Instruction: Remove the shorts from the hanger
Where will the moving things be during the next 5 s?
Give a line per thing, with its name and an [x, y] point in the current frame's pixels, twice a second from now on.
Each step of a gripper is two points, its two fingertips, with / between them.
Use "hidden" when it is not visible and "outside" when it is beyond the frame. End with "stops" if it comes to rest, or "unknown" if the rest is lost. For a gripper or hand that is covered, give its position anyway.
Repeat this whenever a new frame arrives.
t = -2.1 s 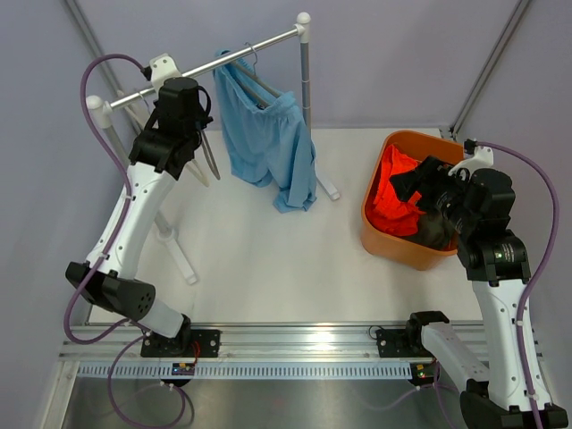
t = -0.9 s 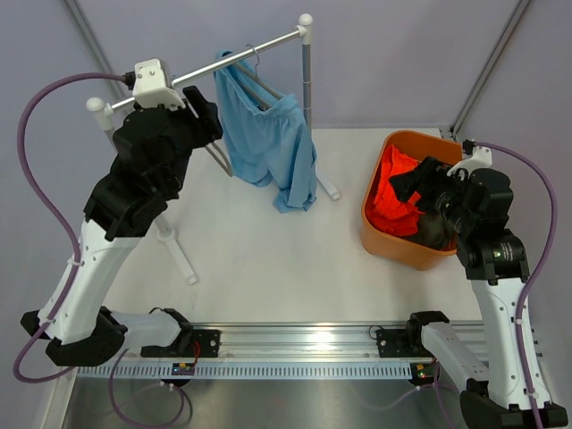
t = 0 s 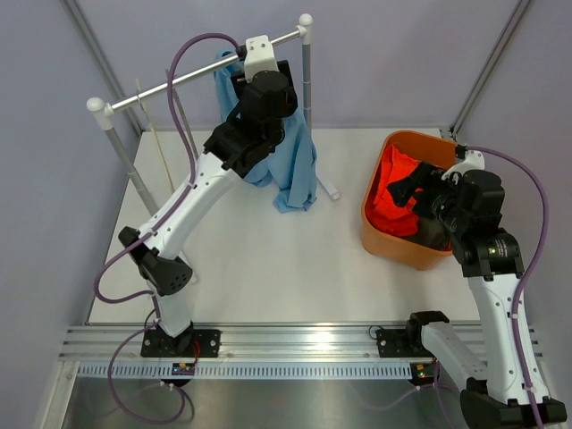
light blue shorts: [267, 138] [267, 138] [267, 138] [262, 146] [263, 149] [262, 163] [265, 195] [265, 243] [265, 264] [265, 265] [258, 265]
grey hanger: [256, 87] hidden hidden hidden hidden hidden hidden [271, 230] [274, 233] [275, 234] [267, 228]
robot's left gripper: [256, 90]/[281, 84] [248, 86]/[272, 78] [242, 83]/[263, 75] [251, 80]/[255, 78] [256, 78]/[256, 78] [248, 81]/[248, 81] [271, 127]/[271, 127] [269, 206]/[269, 207] [279, 228]/[279, 228] [282, 231]/[282, 231] [273, 233]/[273, 233]
robot's right gripper: [390, 186]/[414, 193] [389, 188]/[413, 196] [388, 190]/[412, 198] [386, 190]/[411, 198] [386, 190]/[410, 197] [385, 190]/[410, 197] [384, 190]/[408, 197] [345, 200]/[370, 201] [308, 210]/[333, 207] [305, 210]/[322, 208] [309, 195]/[309, 195]

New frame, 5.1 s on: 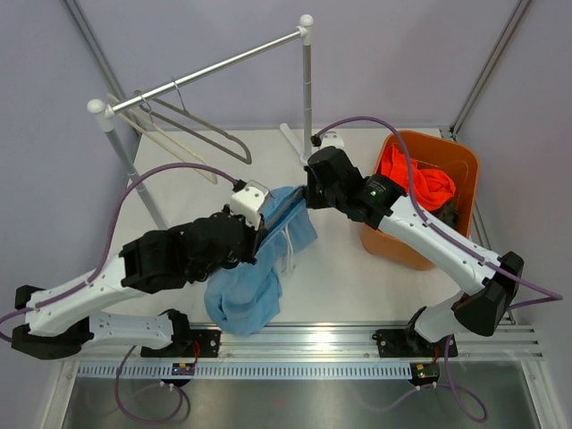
light blue shorts: [256, 265] [254, 267] [270, 259] [291, 233] [320, 234] [320, 225] [301, 244] [356, 231] [422, 158] [446, 178] [444, 186]
grey hanger: [266, 227] [265, 223] [294, 164] [290, 105] [304, 101] [294, 91] [300, 107] [301, 107] [278, 146] [269, 191] [262, 210]
robot's left gripper: [267, 232]/[267, 232] [262, 224]/[263, 224] [293, 155]/[294, 155] [295, 90]/[295, 90] [305, 88]/[306, 88] [293, 83]/[293, 83] [297, 101]/[297, 101] [299, 101]/[299, 101] [276, 137]/[276, 137] [275, 183]/[275, 183] [269, 199]/[269, 199]
robot's right gripper: [308, 194]/[308, 194] [305, 201]/[305, 201] [301, 233]/[301, 233] [316, 235]/[316, 235] [362, 219]/[362, 219] [382, 211]/[382, 211] [360, 202]/[360, 202] [388, 148]/[388, 148] [508, 22]/[508, 22] outside outside

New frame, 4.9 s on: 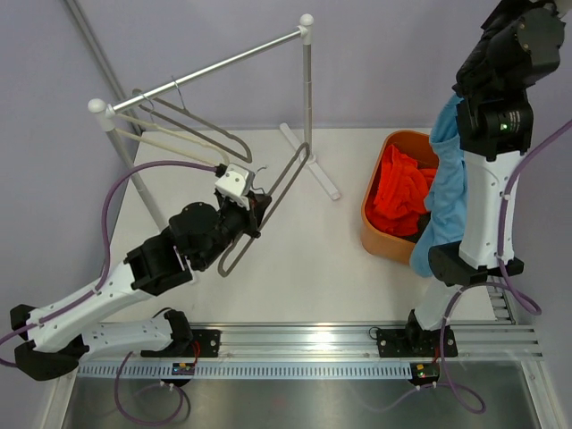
light blue shorts: [451, 188] [424, 180] [415, 193] stops
grey hanger: [263, 208] [259, 216] [259, 219] [261, 213] [270, 187] [267, 157] [261, 128] [247, 109] [227, 99] [217, 95] [218, 97]
robot's left gripper: [270, 198]/[270, 198] [266, 205]/[266, 205] [266, 207]/[266, 207] [268, 203]/[268, 203] [278, 168]/[278, 168] [279, 142]/[279, 142] [255, 111]/[255, 111] [237, 100]/[238, 100] [215, 84]/[215, 83] stops
robot's right gripper: outside [480, 51]/[480, 51] [439, 160]/[439, 160] [411, 182]/[412, 183] [418, 177]/[428, 193] [426, 151]/[446, 175] [421, 146]/[443, 168] [419, 145]/[441, 166] [416, 145]/[437, 166] stops

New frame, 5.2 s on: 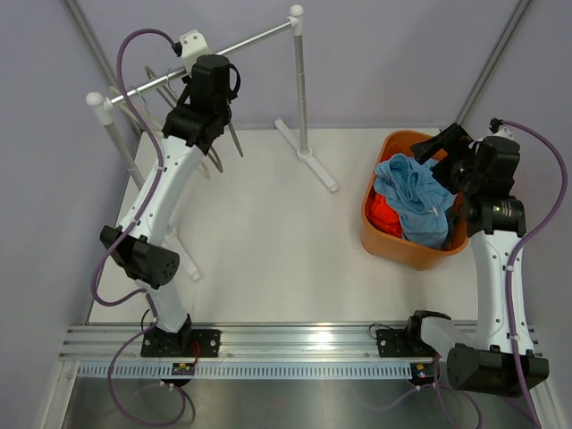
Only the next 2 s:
robot's left gripper: [214, 86]/[214, 86] [210, 98]/[218, 95] [201, 101]/[222, 94] [211, 107]/[237, 102] [206, 116]/[237, 113]

